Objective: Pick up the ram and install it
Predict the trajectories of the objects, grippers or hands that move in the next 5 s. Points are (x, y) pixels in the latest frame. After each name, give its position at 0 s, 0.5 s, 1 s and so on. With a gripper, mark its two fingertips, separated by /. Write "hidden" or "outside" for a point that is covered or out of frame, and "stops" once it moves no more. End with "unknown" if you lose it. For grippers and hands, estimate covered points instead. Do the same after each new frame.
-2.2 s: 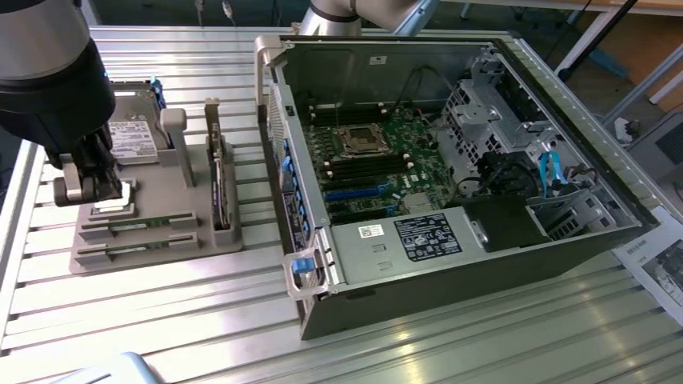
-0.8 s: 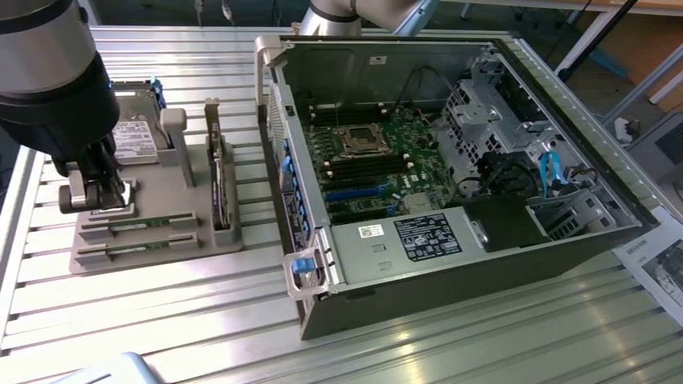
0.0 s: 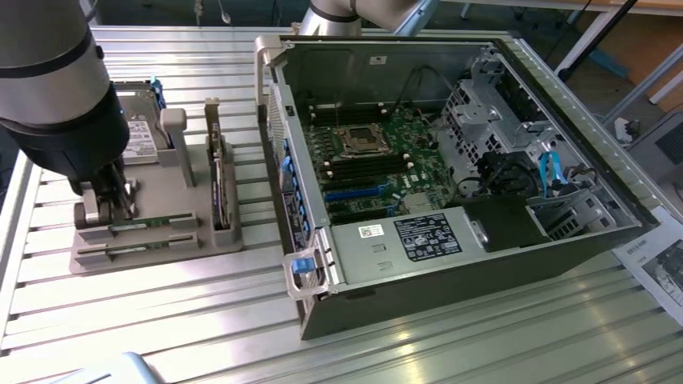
robot gripper: (116, 222)/(118, 211) (119, 225)/(121, 215) (121, 229)/(123, 219) (123, 230)/(125, 221) (125, 232)/(127, 222) (127, 233)/(130, 224) (130, 235)/(132, 226) (131, 238)/(133, 228) (133, 240)/(135, 230) (135, 242)/(136, 233) (136, 244)/(137, 235)

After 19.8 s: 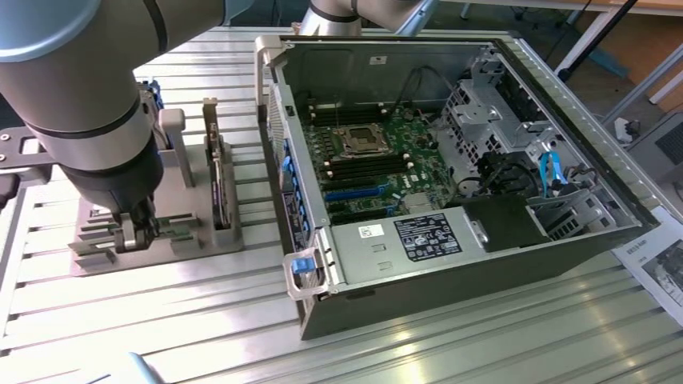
green RAM stick: (130, 240) (129, 238) (128, 236) (126, 234) (125, 232) (123, 230) (120, 225) (117, 221) (114, 216) (112, 212) (107, 207)
robot gripper: (139, 239)/(140, 236) (137, 237)/(138, 234) (136, 235)/(137, 232) (135, 232)/(136, 229) (133, 230)/(134, 227) (132, 227)/(133, 224) (129, 223)/(130, 220) (127, 219)/(128, 215) (124, 214)/(125, 211) (121, 210)/(122, 206) (117, 204)/(118, 201)

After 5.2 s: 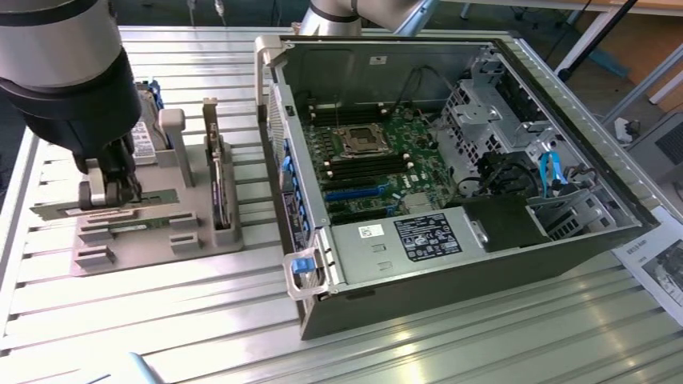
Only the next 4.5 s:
green RAM stick: (106, 205) (101, 199) (95, 190) (88, 182) (82, 174) (80, 170) (77, 166) (75, 161) (77, 157) (94, 155)
robot gripper: (115, 202)/(116, 198) (112, 195)/(113, 192) (106, 187)/(107, 183) (99, 178)/(100, 175) (94, 170)/(95, 167) (92, 165)/(93, 162) (90, 161)/(91, 157) (88, 156)/(89, 152) (90, 152)/(91, 148) (107, 150)/(108, 146)

